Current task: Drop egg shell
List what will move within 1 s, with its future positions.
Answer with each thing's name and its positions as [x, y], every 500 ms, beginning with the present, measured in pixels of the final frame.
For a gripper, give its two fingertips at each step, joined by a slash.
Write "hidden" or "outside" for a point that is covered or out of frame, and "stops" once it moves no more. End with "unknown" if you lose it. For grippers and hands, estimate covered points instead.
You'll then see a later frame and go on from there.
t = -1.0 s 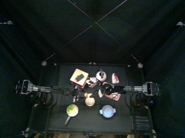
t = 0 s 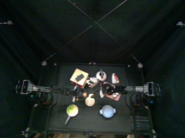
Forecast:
brown eggshell half: [85, 95] [81, 95] [81, 95]
left gripper: [84, 92]/[83, 97] [81, 92]/[79, 102] [81, 92]/[79, 103]

